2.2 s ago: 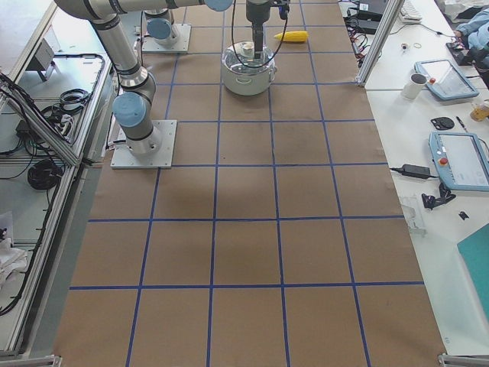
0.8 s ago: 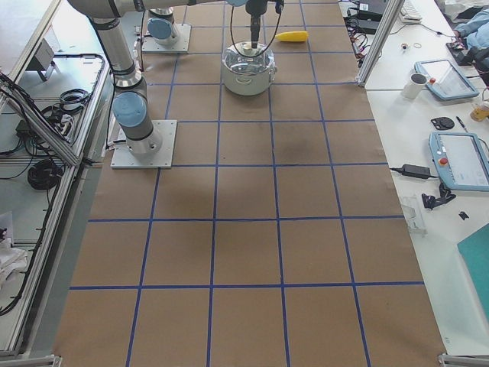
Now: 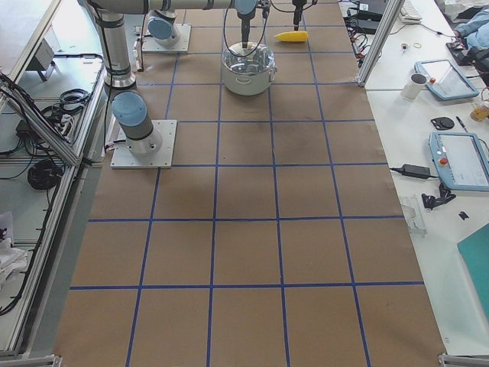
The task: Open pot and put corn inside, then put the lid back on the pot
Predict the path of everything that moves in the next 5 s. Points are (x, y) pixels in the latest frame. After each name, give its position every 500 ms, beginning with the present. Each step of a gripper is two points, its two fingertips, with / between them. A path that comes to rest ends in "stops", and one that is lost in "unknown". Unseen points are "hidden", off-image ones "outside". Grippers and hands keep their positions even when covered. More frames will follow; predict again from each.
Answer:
yellow corn cob: (292, 36) (292, 36) (292, 36) (292, 36) (291, 29) (288, 18) (285, 11) (274, 20) (261, 32) (248, 44) (249, 55)
left gripper: (244, 48)/(244, 43) (246, 50)/(246, 45) (247, 52)/(247, 48) (248, 54)/(248, 51) (250, 53)/(250, 50) (253, 51)/(253, 48) (255, 51)/(255, 48) (254, 57)/(254, 54) stops
right gripper: (296, 31)/(296, 27) (295, 35)/(295, 30) (295, 38)/(295, 34) (294, 41)/(294, 37) (293, 34)/(293, 30) (292, 24)/(292, 19) (288, 17)/(288, 12) (276, 25)/(276, 20) (265, 37)/(265, 32) (254, 49)/(254, 44) (253, 58)/(253, 54)

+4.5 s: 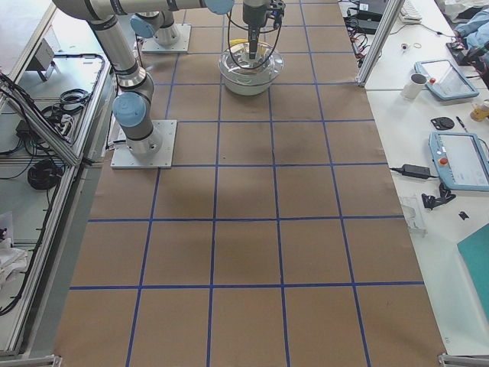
glass pot lid: (251, 63) (251, 63) (251, 63) (250, 62) (250, 60) (250, 56) (249, 51) (249, 51) (249, 53) stops
yellow corn cob: (248, 44) (249, 54) (249, 65) stops
left gripper: (252, 59)/(252, 56) (252, 59)/(252, 56) (252, 59)/(252, 56) (252, 57)/(252, 54) (251, 55)/(251, 52) (251, 51)/(251, 48) (251, 46)/(251, 43) (250, 47)/(250, 44) (250, 49)/(250, 46) stops
right gripper: (254, 48)/(254, 44) (253, 58)/(253, 53) (253, 67)/(253, 63) (253, 57)/(253, 52) (254, 42)/(254, 37) outside outside outside outside outside outside

